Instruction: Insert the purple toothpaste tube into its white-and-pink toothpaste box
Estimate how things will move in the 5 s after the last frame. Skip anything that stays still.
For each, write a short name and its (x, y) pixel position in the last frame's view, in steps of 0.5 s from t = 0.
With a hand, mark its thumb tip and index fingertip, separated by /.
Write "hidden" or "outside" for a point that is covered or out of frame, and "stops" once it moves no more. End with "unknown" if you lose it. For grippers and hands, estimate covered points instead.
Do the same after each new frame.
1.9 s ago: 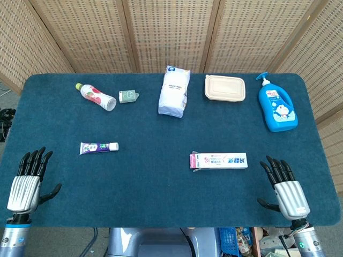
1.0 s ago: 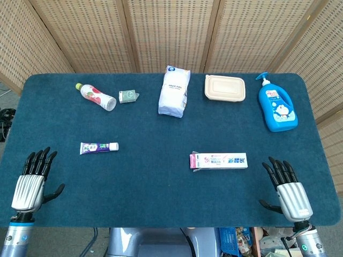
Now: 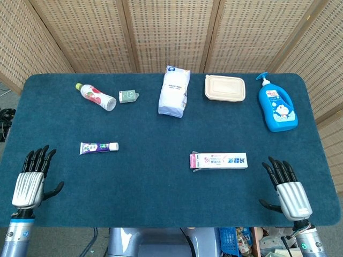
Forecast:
purple toothpaste tube: (99, 148) (99, 148) (99, 148) (99, 148) (99, 148) (99, 148) (99, 148) (100, 148) (101, 146) (103, 142) (107, 137)
left robot hand: (63, 183)/(55, 150) (67, 170)/(65, 146) (69, 159)/(68, 137) (78, 154)/(77, 134) (86, 154)/(86, 137) (91, 154)/(91, 139) (93, 155)/(93, 141) (94, 153)/(95, 143) (95, 150)/(95, 141) (97, 146)/(97, 137) (102, 142)/(102, 133)

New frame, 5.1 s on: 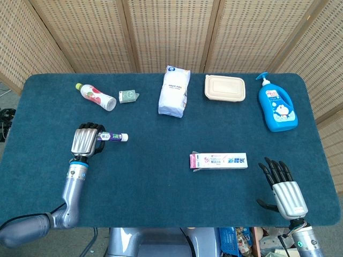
right robot hand: (257, 200)/(259, 163) (256, 200)/(258, 163) (251, 197)/(250, 160) (238, 192)/(234, 155) (221, 190)/(214, 154) (217, 179)/(210, 148) (222, 176)/(217, 145) (225, 173)/(222, 146) (223, 175)/(220, 149) (221, 174)/(217, 152) (218, 172)/(217, 153)

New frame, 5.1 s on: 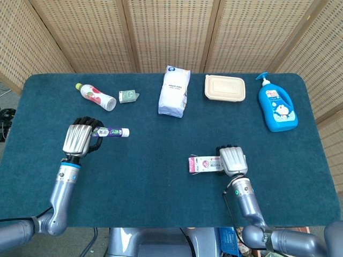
purple toothpaste tube: (107, 132) (111, 133) (127, 139) (139, 145) (142, 146) (143, 148) (141, 148) (138, 148) (147, 153) stops
white-and-pink toothpaste box: (218, 163) (215, 163) (210, 164) (205, 163) (200, 162) (198, 162) (197, 161) stops
left robot hand: (101, 137)/(102, 128) (105, 138)/(107, 128) (119, 145)/(122, 135) (131, 150)/(134, 140) (134, 151)/(137, 141) (135, 153)/(138, 143) (132, 152)/(136, 142) (129, 153)/(133, 142) (138, 157)/(142, 147) stops
right robot hand: (218, 172)/(217, 153) (213, 172)/(214, 154) (208, 173)/(209, 155) (202, 172)/(204, 153) (197, 171)/(199, 152) (194, 171)/(197, 152) (193, 170)/(196, 151) stops

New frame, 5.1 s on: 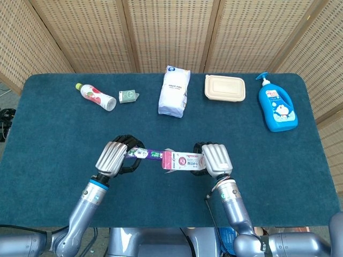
purple toothpaste tube: (149, 154) (151, 156) (157, 158) (163, 162) (170, 164) (171, 163) hidden hidden hidden hidden hidden
white-and-pink toothpaste box: (195, 162) (194, 162) (193, 163) (191, 165) (190, 165) (190, 164) (192, 163) (203, 158) (218, 157) (230, 161) (229, 164)
left robot hand: (139, 158)/(144, 148) (142, 160)/(146, 150) (147, 162)/(151, 152) (152, 166)/(157, 155) (157, 172)/(162, 155) (155, 171)/(158, 154) (152, 169)/(155, 154) (142, 169)/(144, 153) (126, 169)/(127, 154) (109, 172)/(110, 157) (105, 172)/(106, 157)
right robot hand: (191, 171)/(194, 152) (190, 172)/(193, 153) (188, 173)/(191, 154) (186, 174)/(189, 155) (185, 174)/(188, 155) (185, 174)/(188, 155) (187, 172)/(190, 153) (199, 168)/(201, 149) (217, 166)/(217, 146) (230, 170)/(227, 148) (230, 175)/(227, 148)

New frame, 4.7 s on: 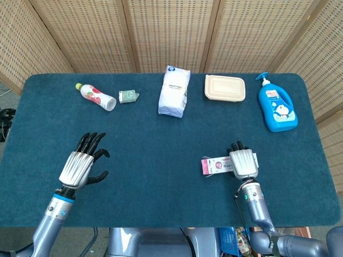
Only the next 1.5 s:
left robot hand: (108, 171)/(109, 157) (103, 172)/(104, 156) (84, 184)/(85, 157) (79, 192)/(79, 160)
right robot hand: (229, 173)/(228, 150) (230, 176)/(227, 147) (239, 188)/(236, 155) (250, 198)/(248, 164)

